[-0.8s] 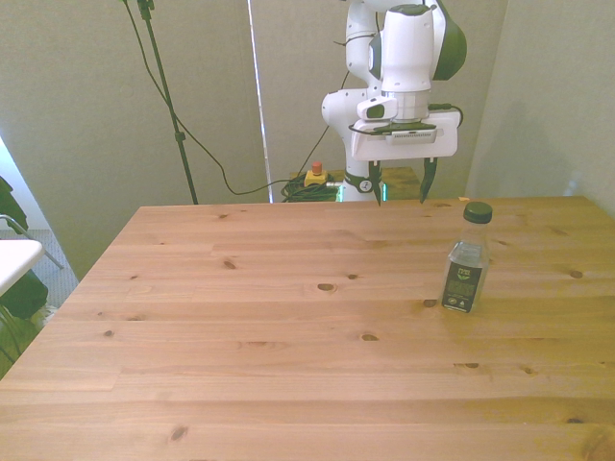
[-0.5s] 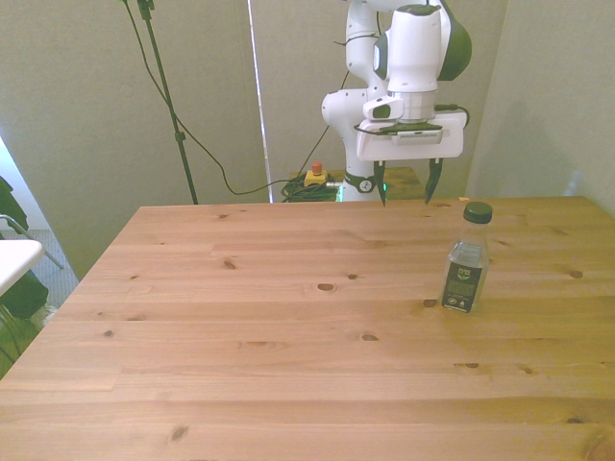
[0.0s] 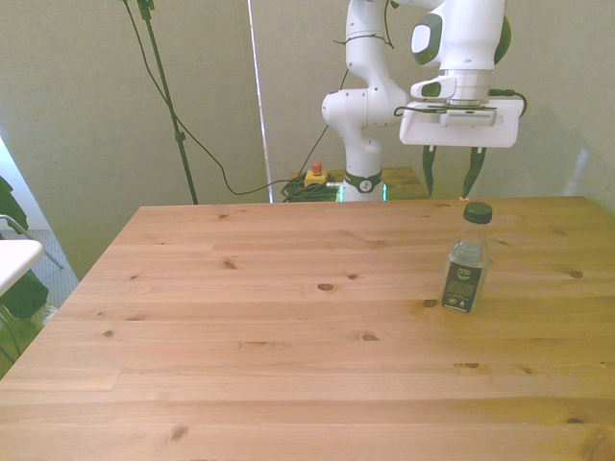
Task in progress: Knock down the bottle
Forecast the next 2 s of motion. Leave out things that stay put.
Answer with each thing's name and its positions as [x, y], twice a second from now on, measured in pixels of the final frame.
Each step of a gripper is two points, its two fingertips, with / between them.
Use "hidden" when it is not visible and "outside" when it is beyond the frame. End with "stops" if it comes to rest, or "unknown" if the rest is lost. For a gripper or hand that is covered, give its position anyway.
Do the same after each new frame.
clear bottle with green cap: [467, 263] [467, 263] [465, 267] [465, 279] [475, 300]
robot gripper: [430, 197]/[463, 199] [460, 209]/[475, 210] [473, 224]/[477, 225] [462, 247]/[466, 248] [463, 279]/[467, 279]

